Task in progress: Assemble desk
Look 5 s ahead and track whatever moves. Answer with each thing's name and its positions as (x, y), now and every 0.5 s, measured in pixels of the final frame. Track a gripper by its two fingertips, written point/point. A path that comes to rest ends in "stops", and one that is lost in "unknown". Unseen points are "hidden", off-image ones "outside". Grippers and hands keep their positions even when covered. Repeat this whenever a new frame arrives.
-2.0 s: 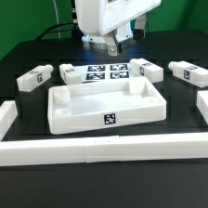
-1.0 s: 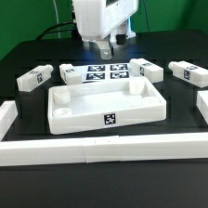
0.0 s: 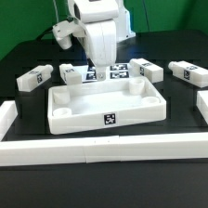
white square tabletop: (106, 104) (106, 104) (107, 104) (114, 105) (127, 110) (140, 114) (146, 119) (145, 119) stops
gripper: (100, 78)/(92, 66) (98, 95)/(91, 83) (95, 93)/(92, 87) (93, 90)/(93, 89) (103, 90)/(102, 89) (132, 100)/(132, 98) (137, 104)/(136, 103) (135, 105)/(134, 102) (135, 112)/(133, 96) (136, 111)/(134, 95) (170, 65)/(177, 54)

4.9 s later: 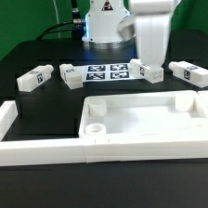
white table leg with tags: (191, 74) (191, 74) (191, 74) (191, 74) (191, 74) (191, 74) (191, 74) (191, 74) (190, 74) (187, 58) (182, 39)
gripper: (160, 74)/(163, 62) (182, 59)/(198, 50) (193, 57)/outside (193, 57)/outside (199, 63)/outside (195, 68)/outside (194, 70)/outside (189, 78)/outside (193, 77)/(206, 72) (195, 76)/(205, 73) (191, 47)/(203, 43)

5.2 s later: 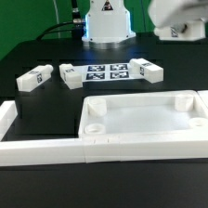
white table leg with tags: (181, 31) (185, 29) (188, 17) (200, 33) (203, 42) (198, 55) (199, 65) (200, 76) (199, 87) (199, 92) (199, 92)
gripper: (181, 31)/(194, 28) (184, 26)/(198, 22) (188, 4)/outside (197, 18)/outside (198, 18)/outside (192, 36)/outside (200, 52)/outside (199, 60)/outside (192, 67)/outside (192, 74)/outside (182, 75)/outside

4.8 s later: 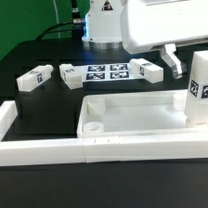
gripper: (186, 75)/outside (181, 76)/outside (192, 61)/outside (189, 71)/outside (191, 71)/outside (176, 73)/outside (187, 70)/outside (190, 69)/outside (189, 68)/(204, 72) (198, 68)/(202, 74) (196, 68)/outside

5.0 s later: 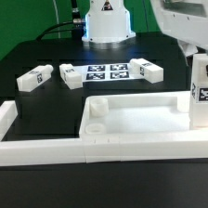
gripper: (196, 68)/outside (189, 69)/outside (190, 75)/outside (197, 75)/outside (199, 75)/outside (206, 73)/outside (190, 73)/outside (186, 75)/outside (197, 75)/outside (193, 75)/outside (198, 72)/outside

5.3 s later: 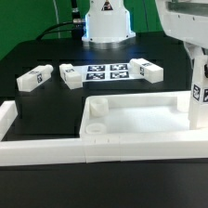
gripper: (201, 71)/outside (206, 71)/(206, 79) outside/(206, 79) outside outside (191, 71)/outside (195, 74)/outside (192, 76)/outside (195, 77)/outside (194, 77)/outside (203, 77)/outside

